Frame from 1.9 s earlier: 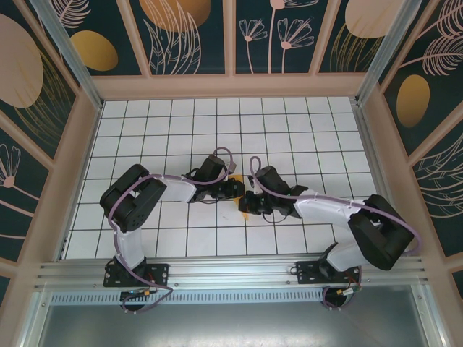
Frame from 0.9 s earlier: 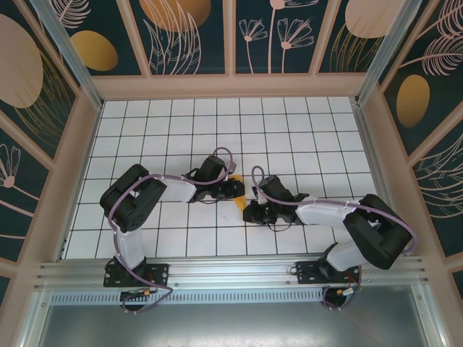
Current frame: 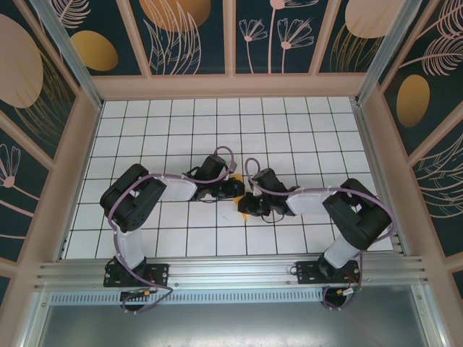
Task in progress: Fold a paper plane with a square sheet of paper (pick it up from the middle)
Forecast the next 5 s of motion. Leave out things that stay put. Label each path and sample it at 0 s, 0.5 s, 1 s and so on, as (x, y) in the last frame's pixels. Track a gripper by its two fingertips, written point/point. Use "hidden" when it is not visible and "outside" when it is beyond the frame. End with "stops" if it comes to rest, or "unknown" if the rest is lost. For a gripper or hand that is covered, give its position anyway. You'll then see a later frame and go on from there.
robot's left gripper: (241, 192)/(244, 191) (241, 192)/(244, 192) (241, 192)/(244, 192) (241, 190)/(247, 189) (233, 175)/(240, 174) (234, 189)/(239, 187) (233, 188)/(238, 186) (230, 178)/(235, 177) (224, 168)/(229, 167) (221, 157)/(226, 156) (232, 182)/(235, 181)

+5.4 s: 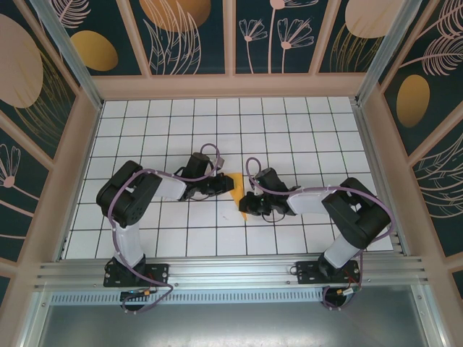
orange folded paper: (236, 189) (236, 189) (236, 189) (239, 194) (241, 197) (236, 188) stops
robot's left gripper: (233, 187)/(235, 186) (233, 187)/(235, 186) (233, 187)/(235, 187) (233, 187)/(234, 187) (228, 184)/(233, 183) (228, 173)/(230, 173) (232, 181)/(234, 181) stops
robot's right gripper: (240, 208)/(242, 209) (237, 201)/(239, 201) (234, 200)/(236, 201) (237, 206)/(239, 207) (239, 208)/(241, 208) (233, 198)/(235, 198) (232, 196)/(234, 197) (232, 196)/(234, 197) (235, 204)/(237, 205) (238, 211)/(240, 211) (246, 206)/(249, 207)

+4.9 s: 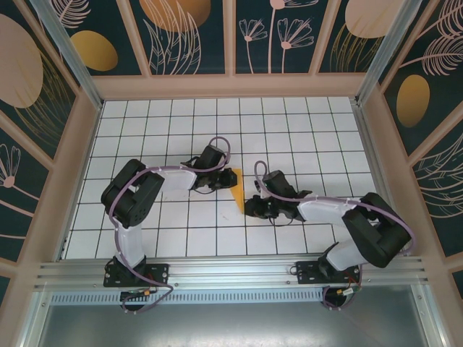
robot's left gripper: (233, 182)/(236, 182) (219, 171)/(229, 169) (225, 181)/(238, 179) (225, 181)/(233, 180) (223, 184)/(223, 184) (219, 189)/(219, 189) stops
robot's right gripper: (244, 211)/(247, 212) (259, 184)/(267, 186) (258, 186)/(267, 189) (256, 186)/(266, 190) (248, 189)/(257, 192) (234, 189)/(243, 192) (229, 192)/(239, 195) (229, 192)/(240, 195) (229, 192)/(241, 195) (226, 197)/(236, 199) (226, 198)/(232, 199)

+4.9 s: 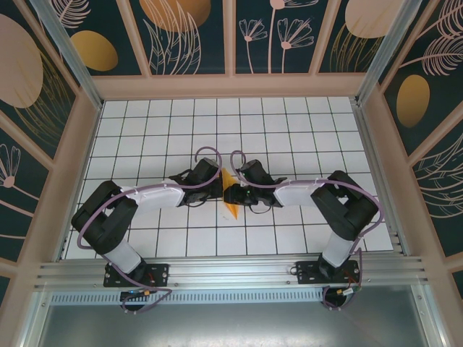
orange folded paper: (231, 193) (232, 191) (239, 180) (239, 178) (238, 177) (239, 176) (239, 176) (241, 175) stops
robot's left gripper: (218, 189)/(219, 189) (219, 189)/(219, 189) (210, 175)/(222, 173) (199, 178)/(211, 176) (198, 177)/(210, 175) (197, 177)/(209, 174) (196, 177)/(208, 174) (196, 176)/(208, 173) (191, 174)/(204, 171) (144, 163)/(169, 155) (122, 166)/(147, 156)
robot's right gripper: (225, 198)/(232, 199) (229, 198)/(231, 198) (241, 183)/(243, 183) (241, 182)/(245, 182) (239, 183)/(244, 182) (239, 182)/(243, 181) (239, 182)/(242, 181) (237, 177)/(245, 177) (247, 148)/(264, 150) (326, 162)/(349, 173) (314, 163)/(335, 168)

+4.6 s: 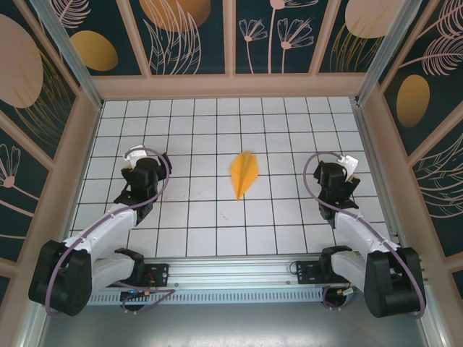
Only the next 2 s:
robot's left gripper: (135, 165)/(160, 156) (120, 167)/(145, 158) (121, 165)/(147, 159) (116, 163)/(141, 156) (121, 160)/(147, 155)
robot's right gripper: (328, 164)/(350, 175) (311, 159)/(332, 161) (311, 157)/(335, 160) stops

